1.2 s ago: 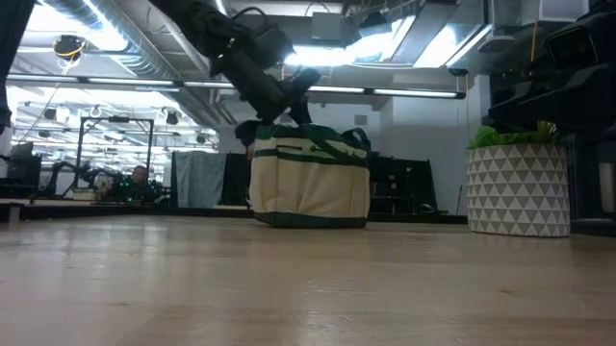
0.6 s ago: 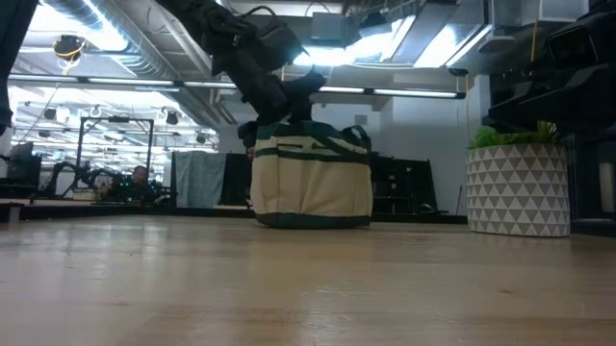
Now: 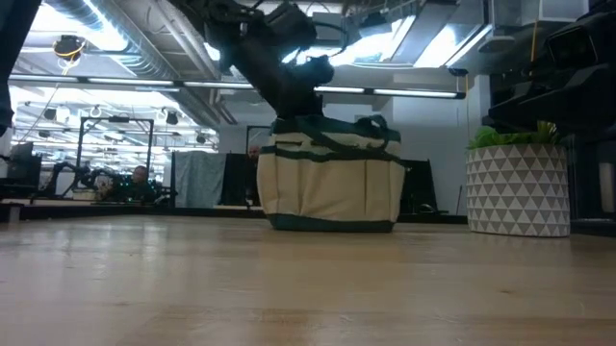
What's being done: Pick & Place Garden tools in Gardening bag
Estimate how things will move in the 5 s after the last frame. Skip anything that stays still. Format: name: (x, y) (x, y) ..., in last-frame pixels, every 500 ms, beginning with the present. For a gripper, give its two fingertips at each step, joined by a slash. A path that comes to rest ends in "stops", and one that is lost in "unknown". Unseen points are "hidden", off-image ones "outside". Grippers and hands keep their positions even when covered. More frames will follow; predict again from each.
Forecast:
robot's left gripper: (330, 145)/(332, 142) (317, 96)/(319, 90) (275, 53)/(275, 43) (221, 67)/(214, 56) (192, 113)/(184, 100) (185, 135)/(180, 129) stops

